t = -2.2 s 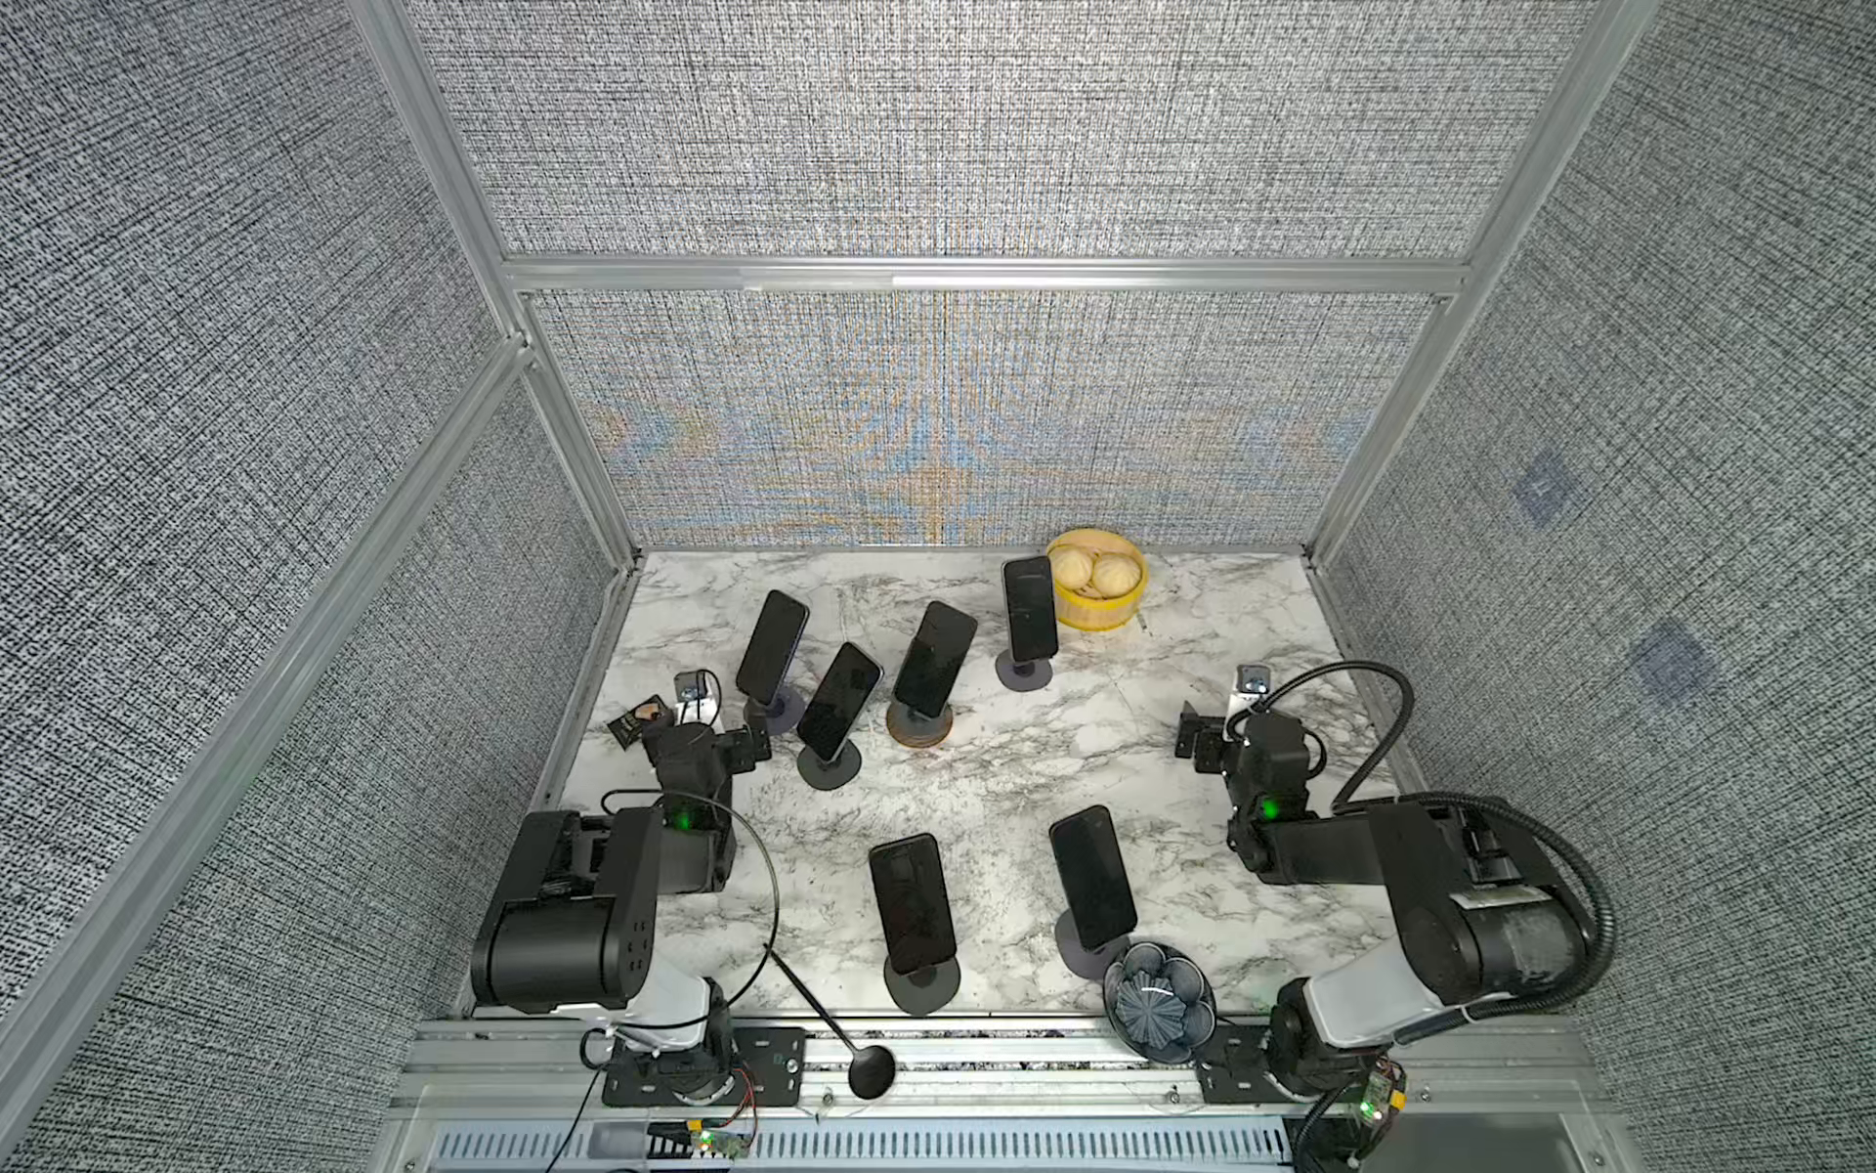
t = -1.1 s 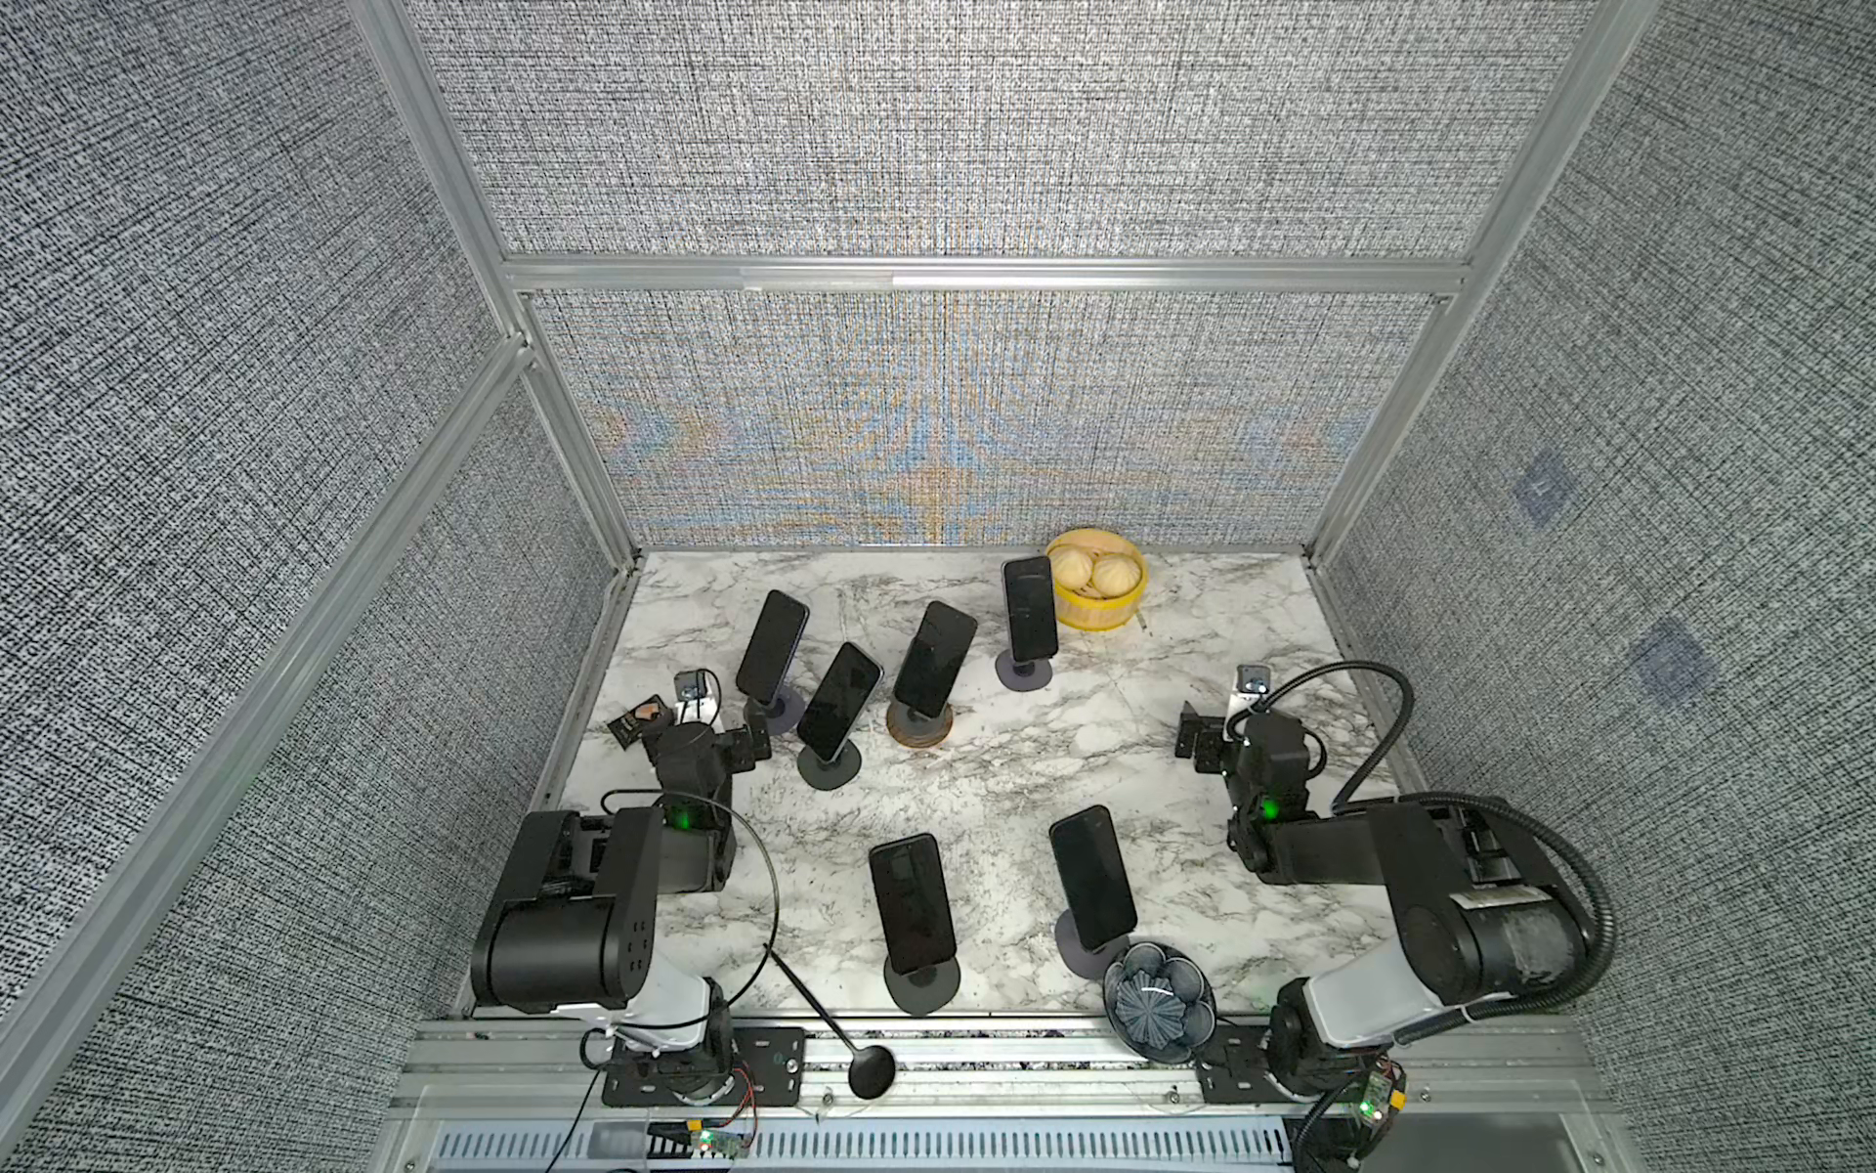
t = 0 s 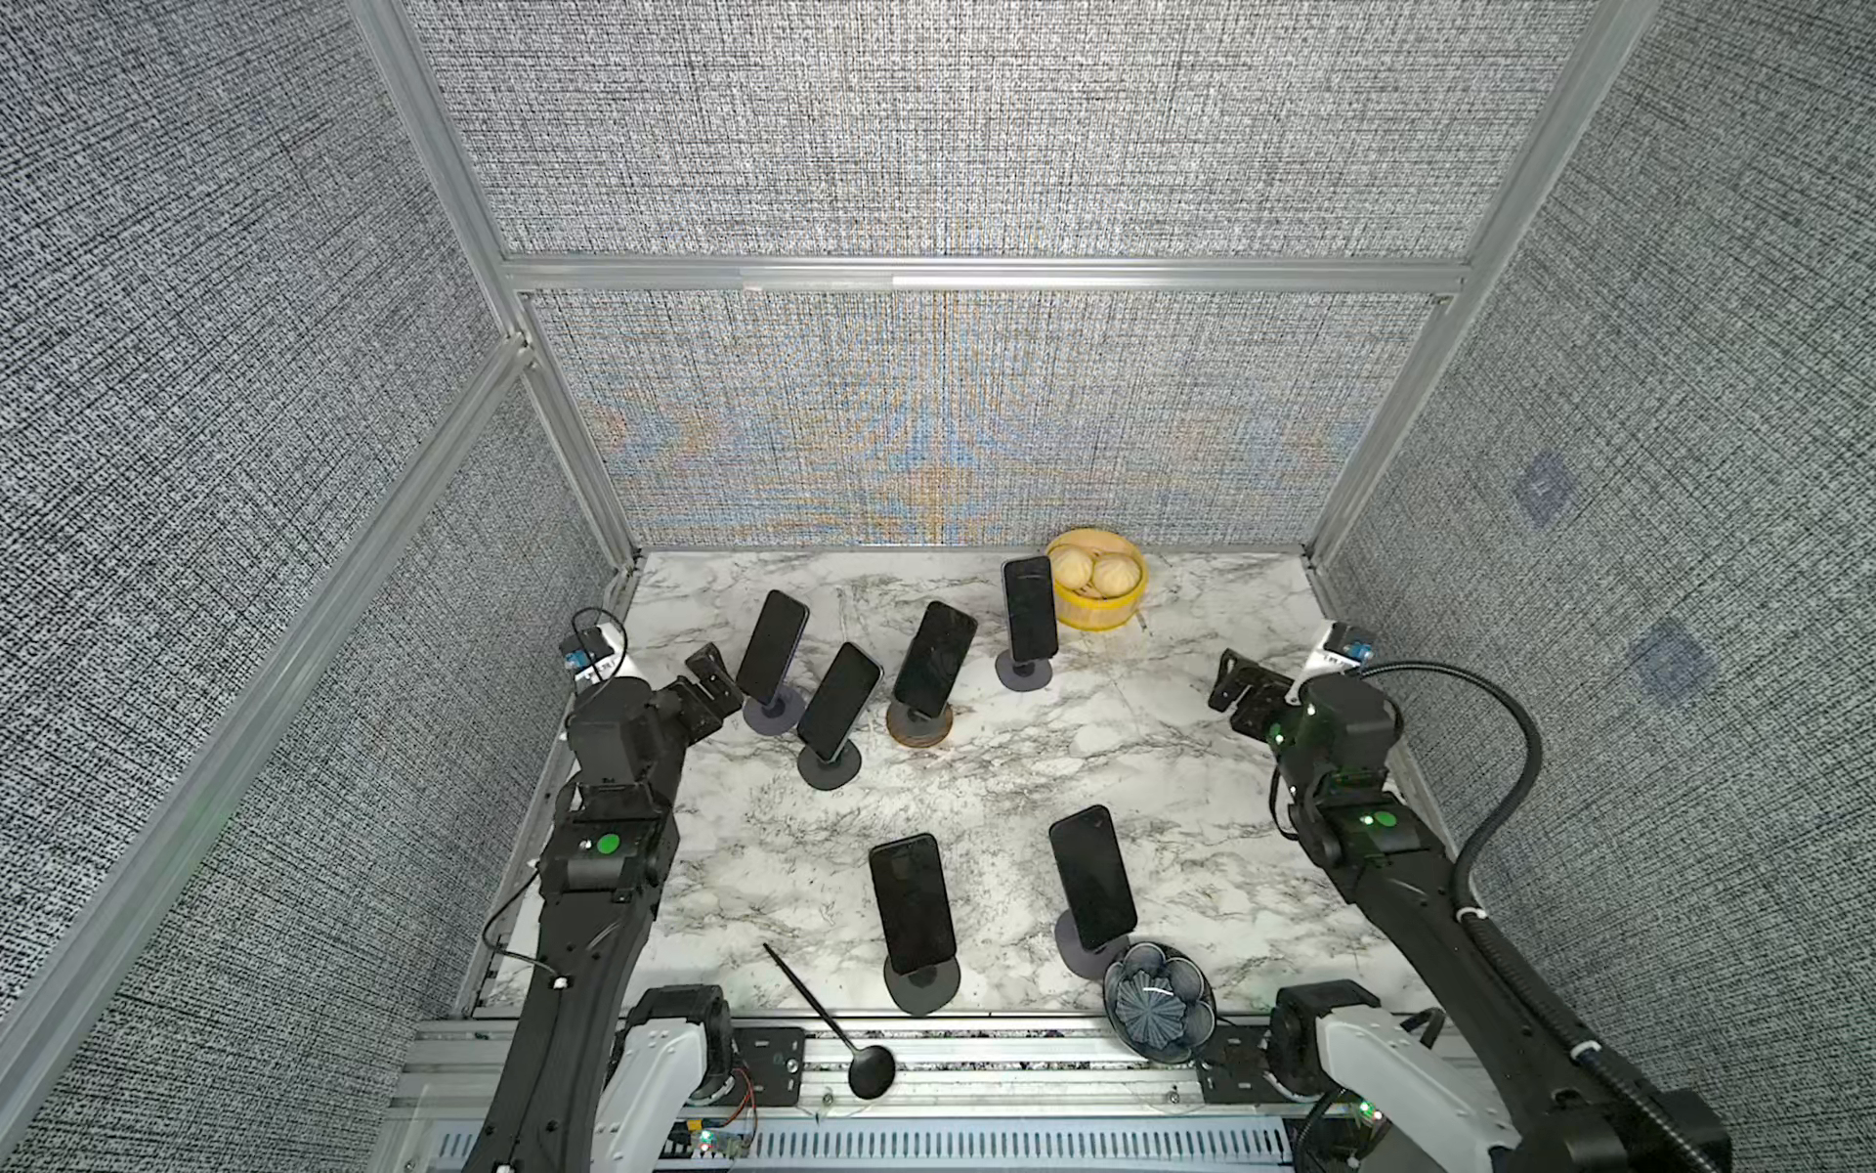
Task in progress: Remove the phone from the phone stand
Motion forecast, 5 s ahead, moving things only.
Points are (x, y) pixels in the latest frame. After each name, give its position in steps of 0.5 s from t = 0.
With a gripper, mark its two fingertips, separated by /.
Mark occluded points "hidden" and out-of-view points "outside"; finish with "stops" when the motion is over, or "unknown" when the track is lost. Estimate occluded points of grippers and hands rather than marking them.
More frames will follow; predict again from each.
black smartphone: (1093, 874) (1093, 874) (1093, 874) (1093, 874) (1093, 874) (1093, 874) (1094, 873) (1095, 865) (1097, 830) (1129, 786) (1180, 759)
robot's left gripper: (638, 690)/(711, 649) (671, 718)/(749, 688) (706, 715)/(782, 698) (704, 713)/(780, 696) (708, 715)/(782, 693) (711, 714)/(784, 690) (716, 717)/(787, 691) (722, 713)/(791, 686) (744, 708)/(810, 681) (784, 708)/(850, 687) (798, 711)/(863, 690)
robot's right gripper: (1227, 652)/(1300, 680) (1141, 707)/(1217, 712) (1044, 787)/(1116, 756) (1040, 812)/(1112, 779) (1040, 842)/(1110, 810) (1042, 844)/(1105, 817) (1051, 840)/(1108, 819) (1052, 832)/(1108, 812) (1053, 792)/(1111, 772) (1095, 743)/(1152, 731) (1158, 708)/(1216, 709)

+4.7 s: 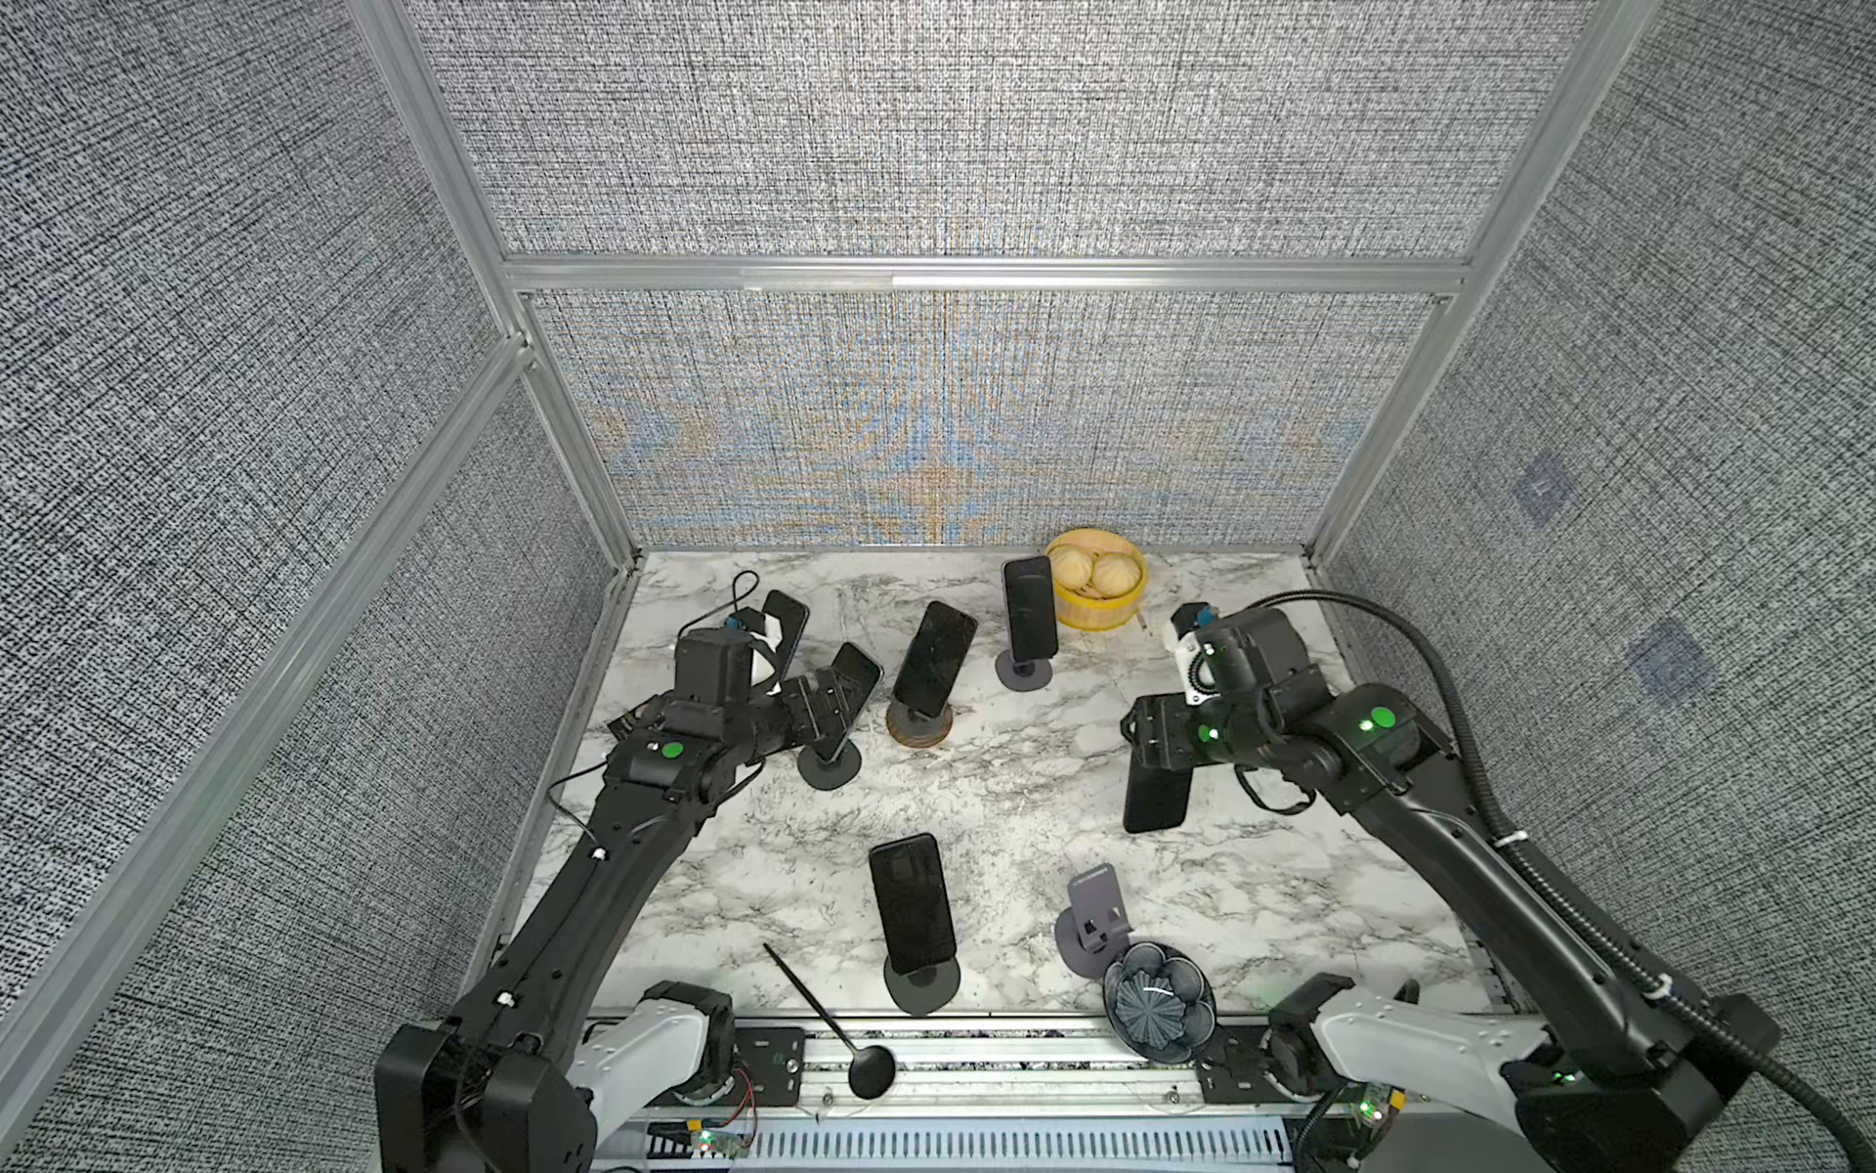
black smartphone: (1161, 768) (1196, 751) (1204, 758) (1194, 781) (1189, 795) stops
robot's left gripper: (792, 710)/(858, 689) (798, 714)/(864, 694) (803, 714)/(869, 696) (806, 715)/(871, 696) (810, 713)/(874, 694) (805, 712)/(871, 695) (800, 710)/(866, 694) (792, 717)/(860, 702) (790, 716)/(859, 702) (760, 716)/(836, 703) (722, 736)/(800, 712)
robot's right gripper: (1128, 725)/(1187, 718) (1179, 698)/(1236, 706) (1190, 710)/(1243, 723) (1169, 736)/(1220, 747) (1161, 760)/(1212, 766) (1159, 765)/(1210, 770) (1158, 766)/(1210, 771) (1157, 766)/(1211, 771) (1157, 766)/(1212, 770) (1145, 735)/(1208, 737) (1044, 736)/(1109, 712)

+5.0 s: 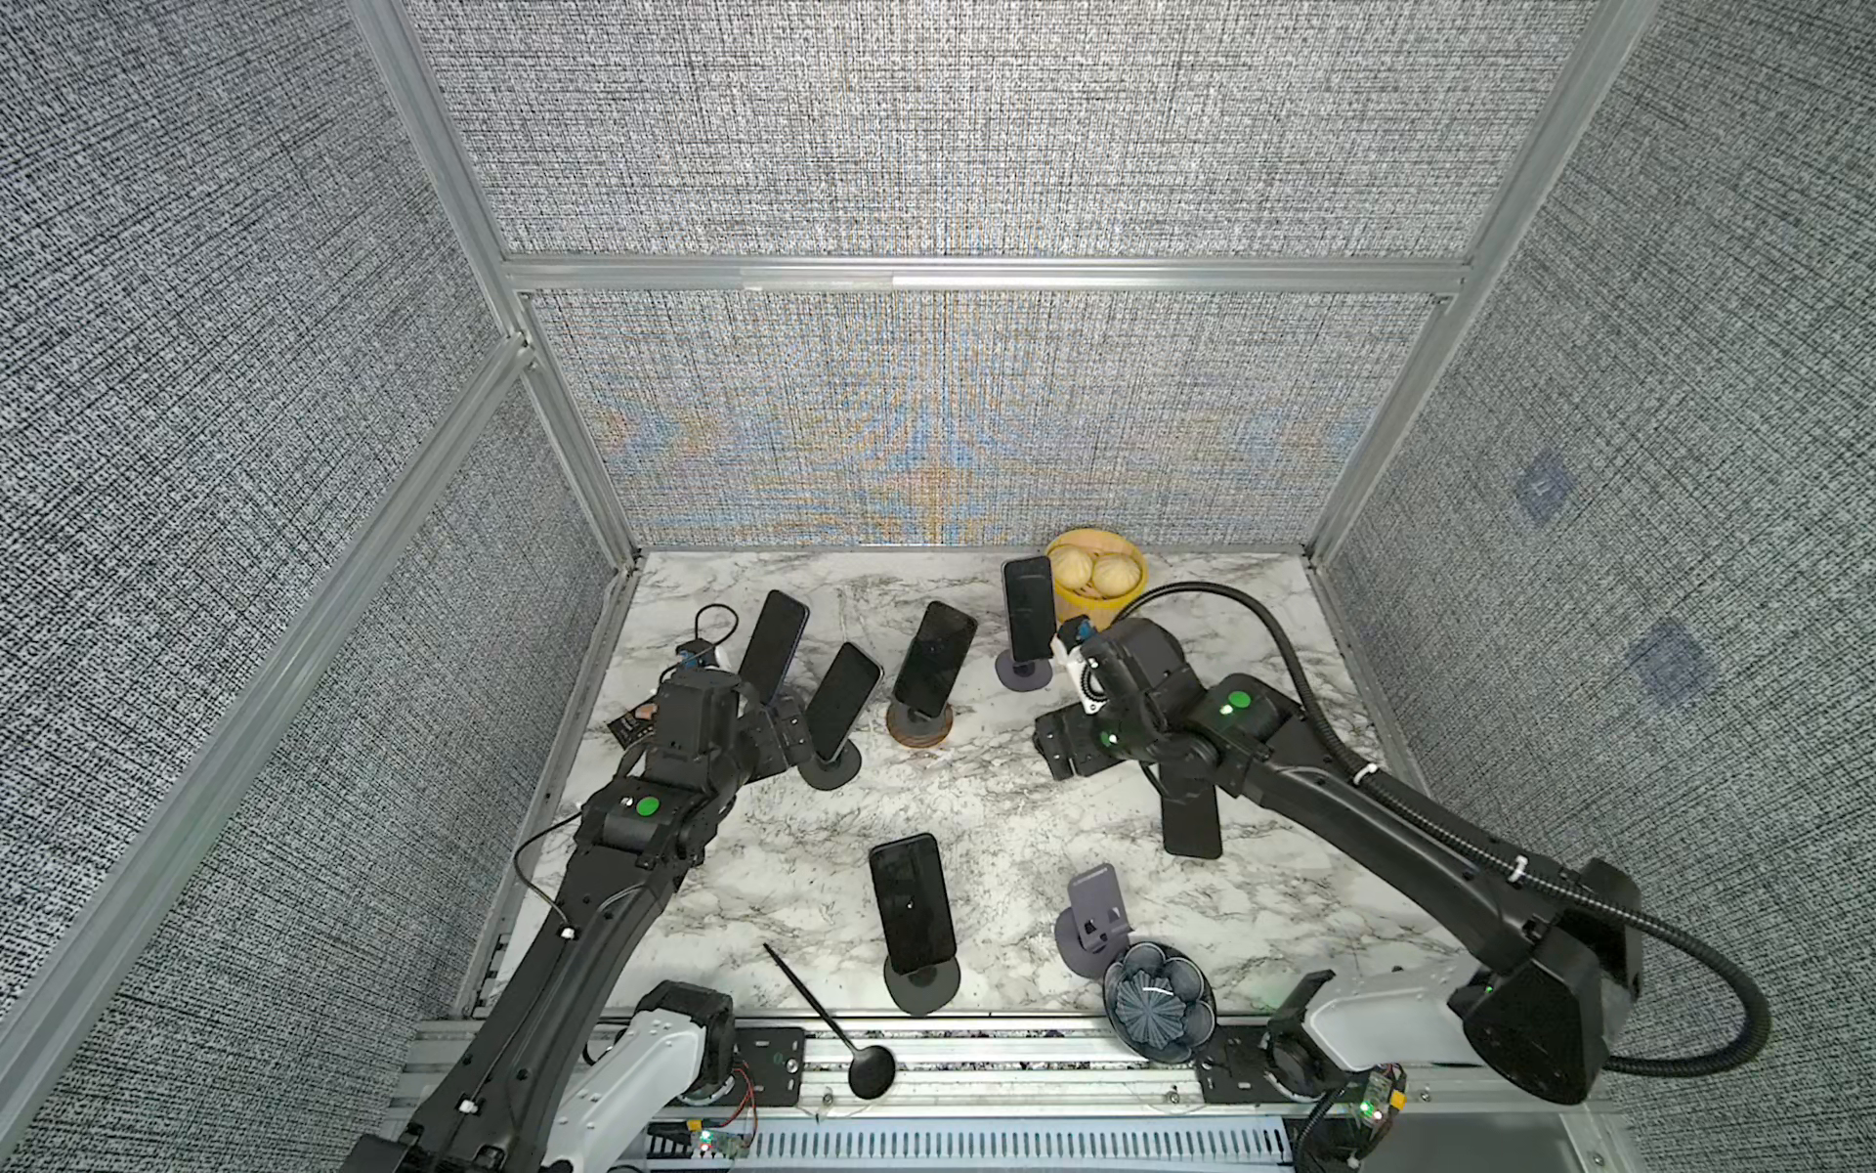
black smartphone: (912, 900) (912, 900) (912, 900) (912, 900) (912, 900) (912, 900) (912, 896) (936, 866) (977, 823) (1018, 780) (1074, 755)
robot's right gripper: (1037, 740)/(1102, 714) (915, 814)/(977, 770) (885, 838)/(958, 809) (861, 856)/(939, 825) (862, 865)/(934, 839) (870, 863)/(934, 841) (871, 859)/(933, 836) (877, 849)/(939, 827) (904, 816)/(966, 797) (980, 752)/(1040, 744) (1056, 714)/(1115, 716)

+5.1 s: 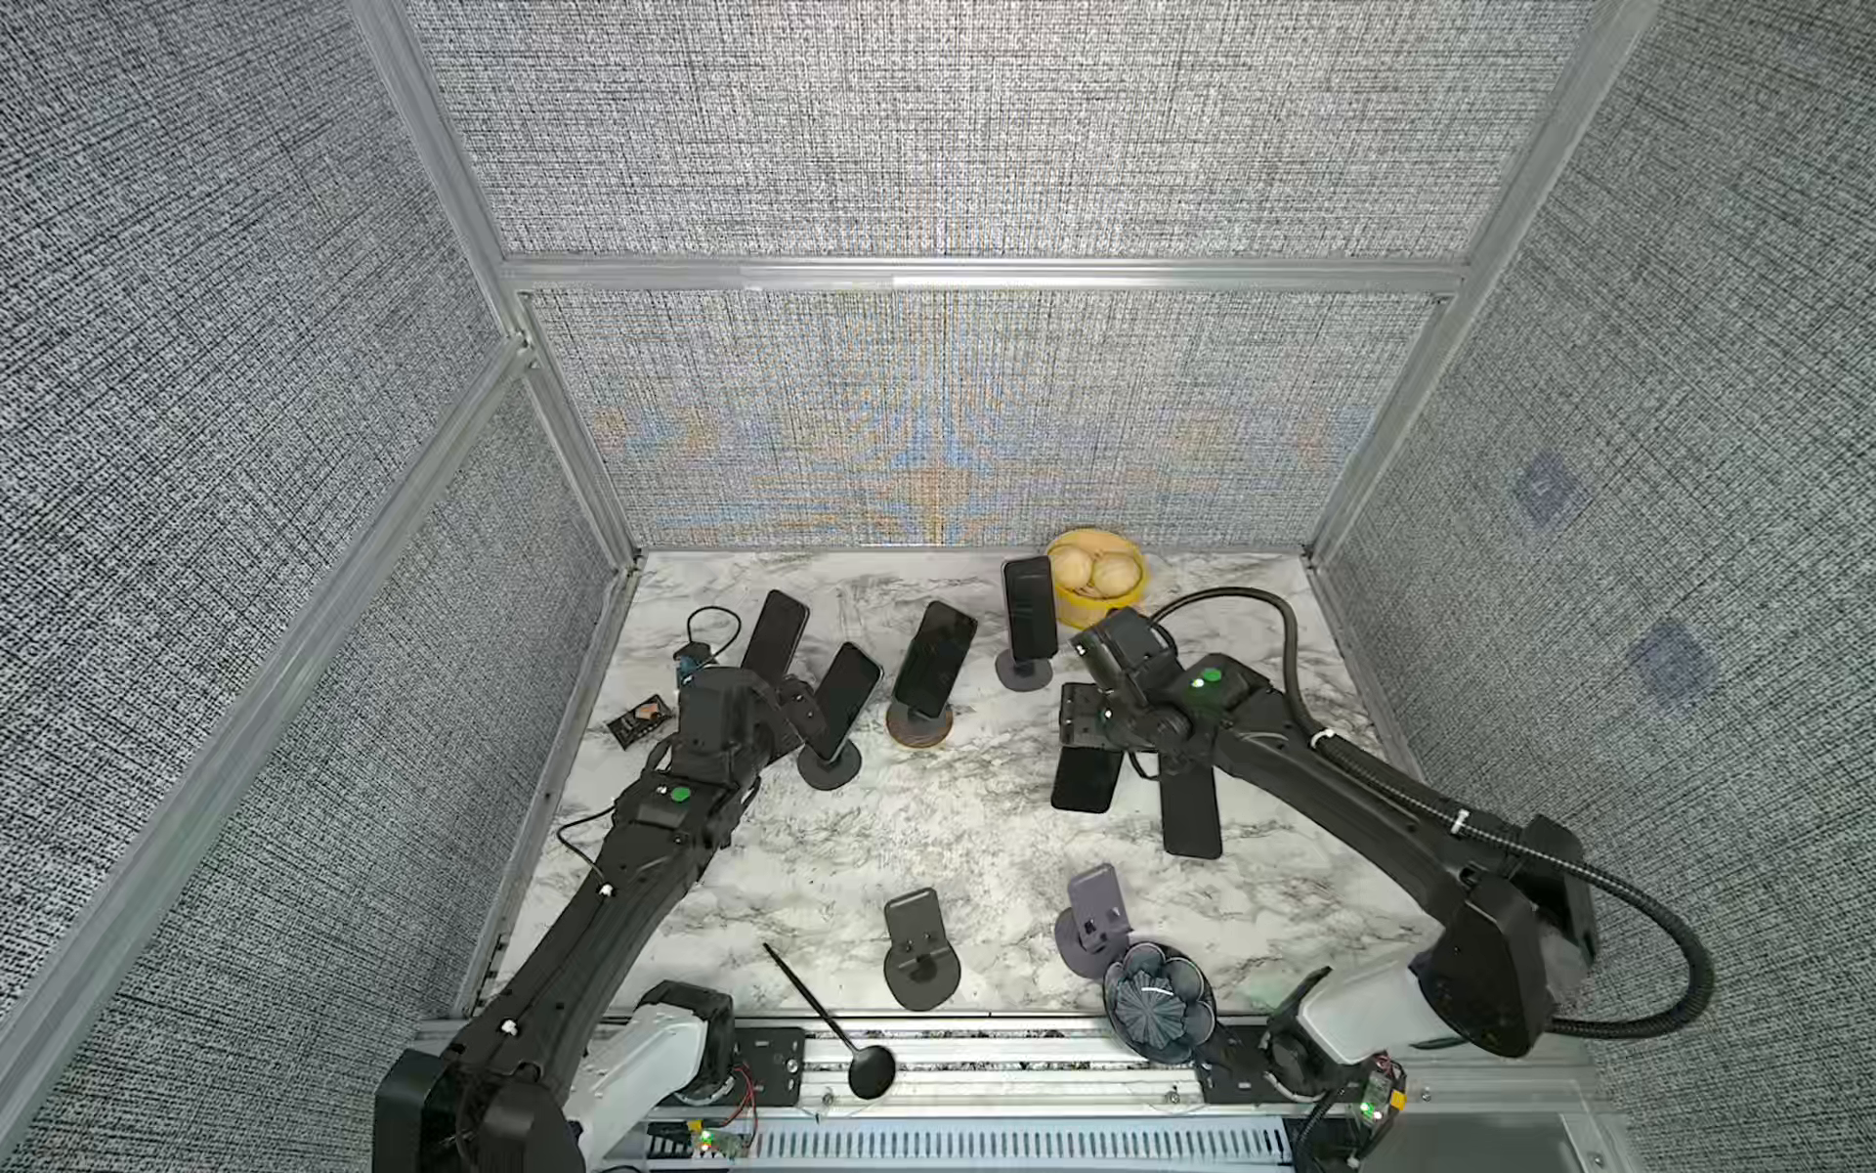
black smartphone: (1091, 751) (1108, 771) (1111, 796) (1116, 814) stops
robot's left gripper: (742, 727)/(807, 688) (748, 707)/(812, 669) (748, 705)/(812, 667) (752, 704)/(816, 667) (752, 698)/(816, 661) (752, 705)/(816, 669) (748, 689)/(816, 657) (764, 651)/(842, 649) (816, 663)/(878, 691) (832, 643)/(883, 682) (840, 649)/(888, 686)
robot's right gripper: (1067, 717)/(1124, 721) (1085, 740)/(1139, 745) (1089, 760)/(1142, 762) (1091, 776)/(1143, 778) (1088, 782)/(1139, 784) (1089, 786)/(1140, 788) (1084, 782)/(1140, 785) (1071, 728)/(1129, 736) (1094, 694)/(1165, 702) (1112, 689)/(1185, 693) (1113, 687)/(1187, 691)

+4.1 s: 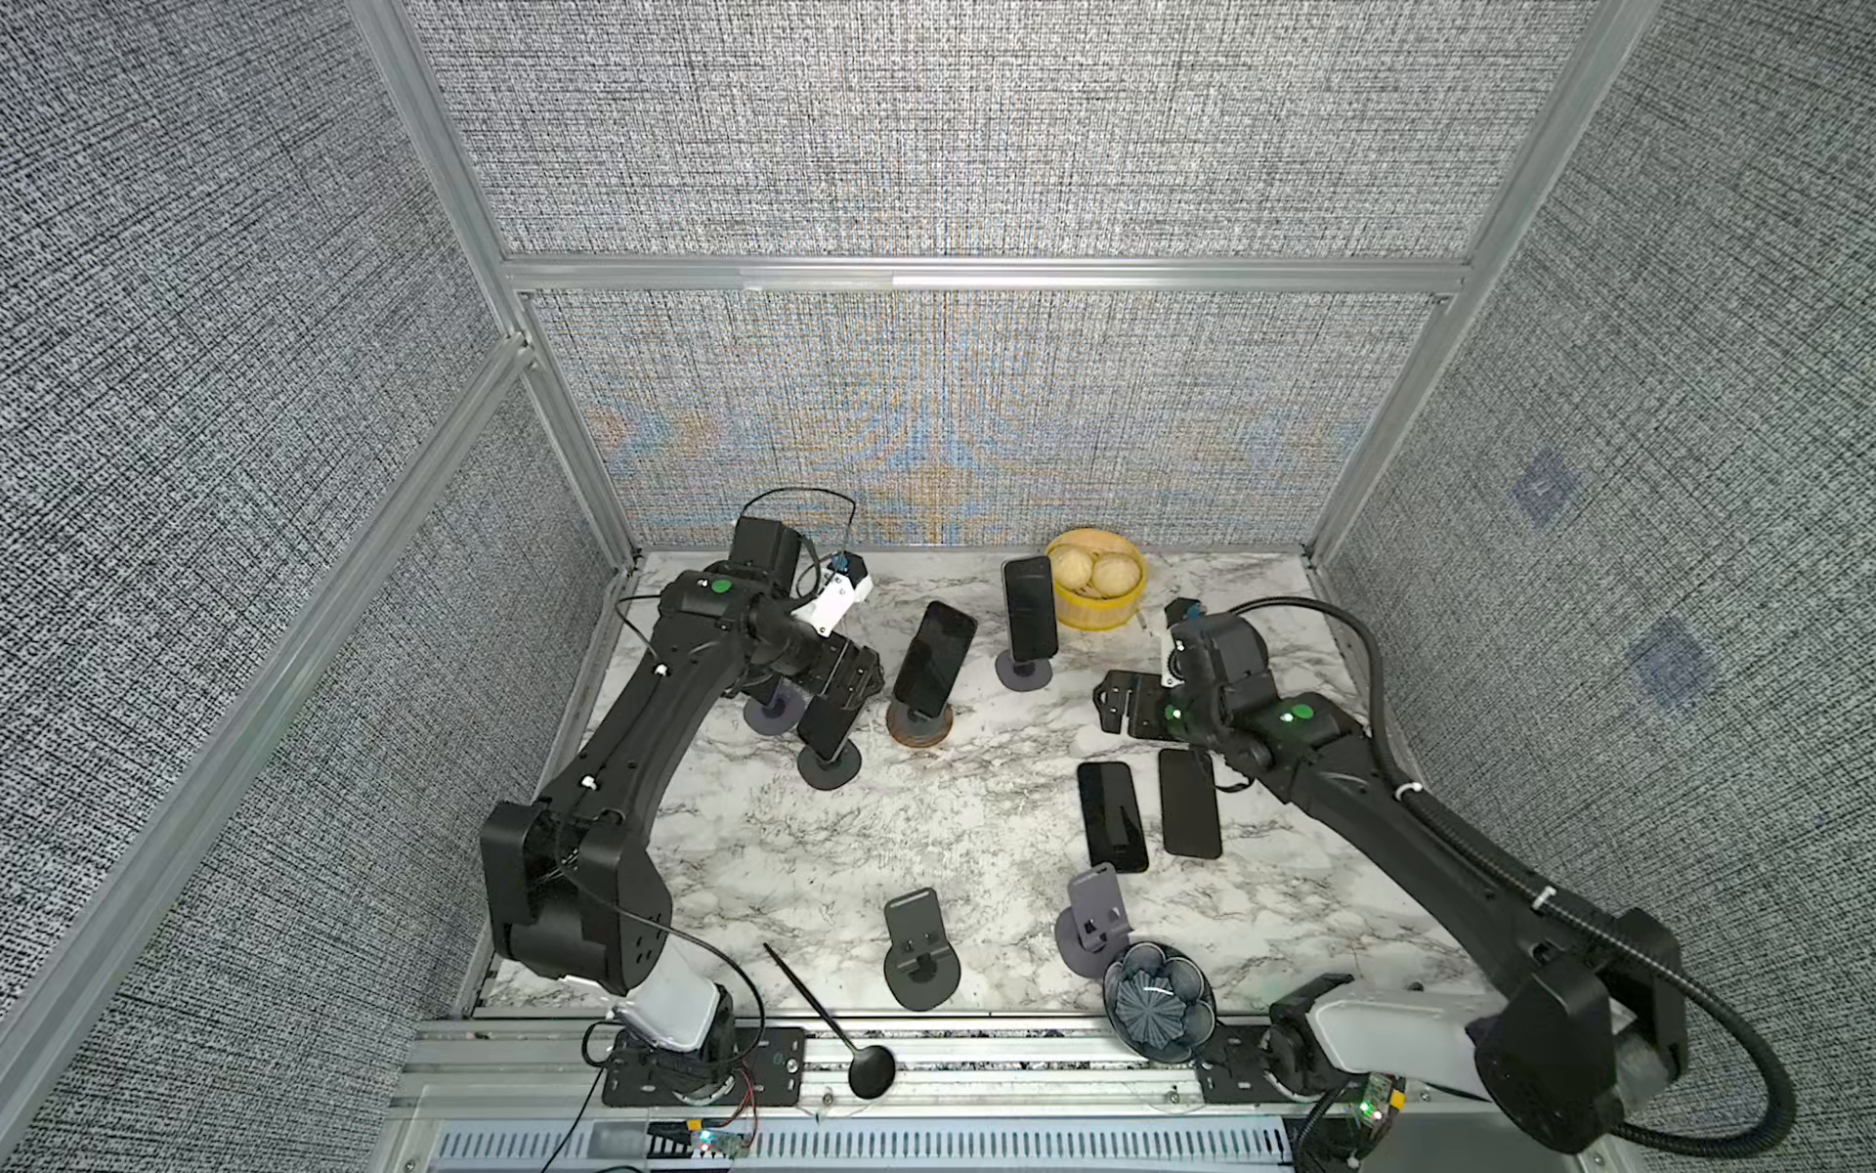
black smartphone: (838, 701) (838, 700) (837, 699) (836, 699) (836, 698) (835, 698) (832, 686) (831, 681) (816, 744) (779, 797) (773, 823)
robot's left gripper: (820, 655)/(879, 686) (834, 642)/(884, 681) (840, 648)/(888, 686) (845, 647)/(886, 679) (843, 640)/(883, 670) (831, 650)/(880, 682) (829, 650)/(869, 675) (827, 630)/(871, 651) (802, 703)/(853, 716) (758, 758)/(815, 760) (739, 792)/(793, 774)

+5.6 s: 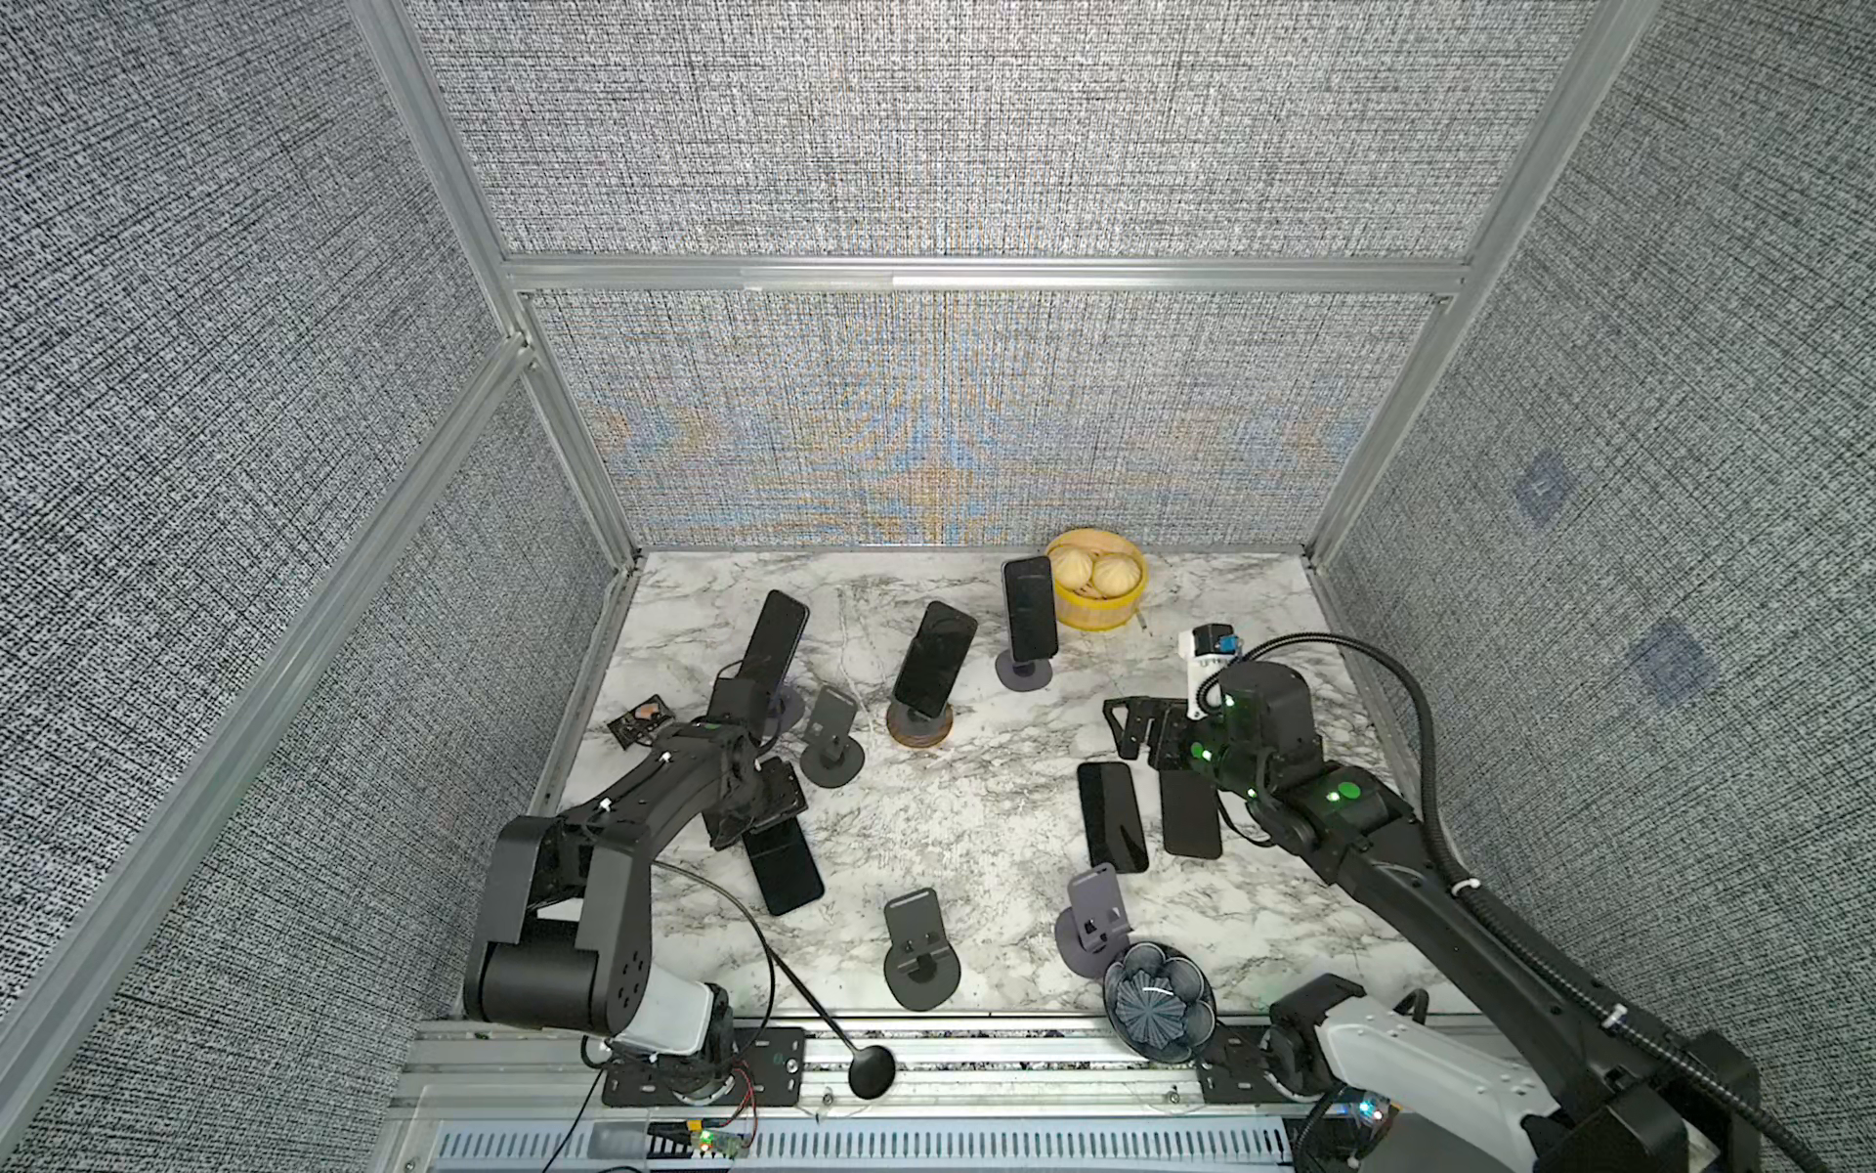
robot's left gripper: (744, 832)/(794, 809) (749, 841)/(797, 816) (748, 837)/(796, 811) (745, 842)/(794, 816) (746, 844)/(796, 818) (744, 843)/(798, 814) (733, 820)/(790, 790) (703, 794)/(776, 760) (690, 779)/(764, 753) stops
robot's right gripper: (1107, 705)/(1176, 707) (1101, 708)/(1169, 710) (1095, 708)/(1161, 711) (1069, 689)/(1132, 693) (1049, 656)/(1113, 656) (1026, 626)/(1088, 622) (1011, 595)/(1072, 589) (1000, 579)/(1060, 570) (993, 578)/(1052, 566) stops

